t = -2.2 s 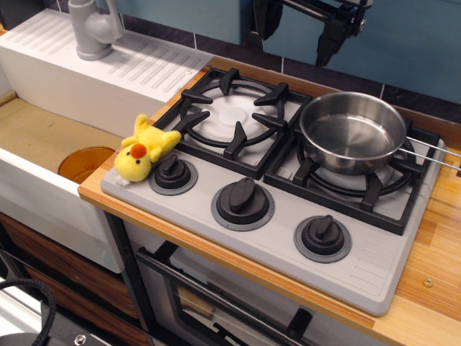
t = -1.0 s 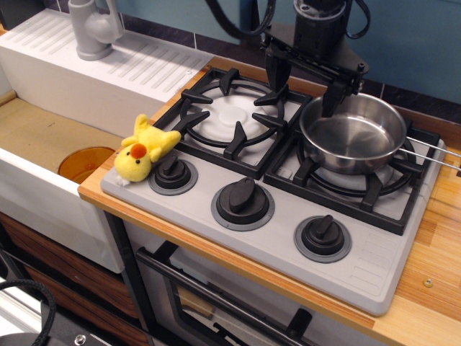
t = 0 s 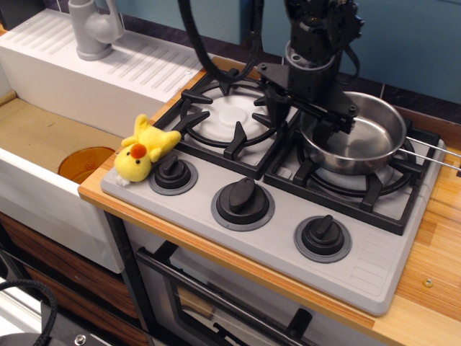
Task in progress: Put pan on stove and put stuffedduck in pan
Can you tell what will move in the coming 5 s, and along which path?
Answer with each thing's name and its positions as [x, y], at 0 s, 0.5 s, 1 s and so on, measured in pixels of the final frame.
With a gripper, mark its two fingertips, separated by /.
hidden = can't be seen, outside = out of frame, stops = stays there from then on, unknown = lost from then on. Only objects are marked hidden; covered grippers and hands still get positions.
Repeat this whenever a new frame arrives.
steel pan: [354, 133] [351, 137] [328, 135] [297, 87] [271, 59] [253, 70] [242, 88] [238, 98] [234, 101] stops
black robot gripper: [277, 126]/[318, 146] [290, 126]/[308, 134] [278, 110]/[287, 115] [246, 65]/[255, 69] [219, 39]/[228, 44] [204, 53]/[212, 58] [196, 74]/[204, 79] [191, 92]/[201, 97] [178, 89]/[199, 102] [160, 61]/[198, 87] [157, 44]/[192, 70]

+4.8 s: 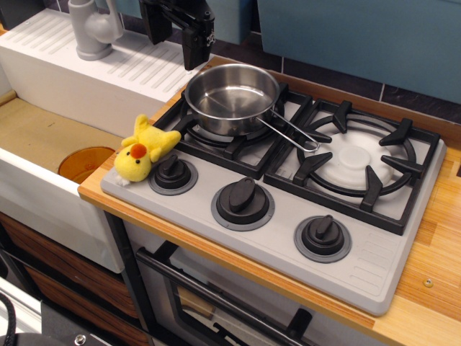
yellow stuffed duck: [145, 149] [145, 149] [145, 149] [145, 149] [145, 149] [145, 149] [147, 148] [140, 138] [114, 116] [121, 68] [162, 39]
black robot gripper: [157, 44]/[192, 70] [155, 44]/[190, 70] [146, 42]/[184, 70] [118, 77]/[156, 106] [99, 118]/[138, 149] [98, 144]/[137, 178] [103, 159]/[140, 190] [114, 144]/[141, 166] [89, 121]/[112, 143] [94, 69]/[119, 95] [135, 42]/[161, 66]

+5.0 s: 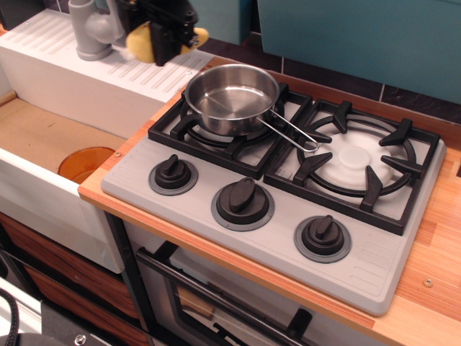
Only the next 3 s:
yellow stuffed duck: [162, 39] [186, 41] [207, 94] stops
black robot gripper: [135, 42]/[161, 66] [159, 44]/[186, 69] [169, 41]/[209, 72] [173, 37]/[212, 70] [177, 32]/[215, 67] [185, 29]/[225, 63] [199, 20]/[243, 53]

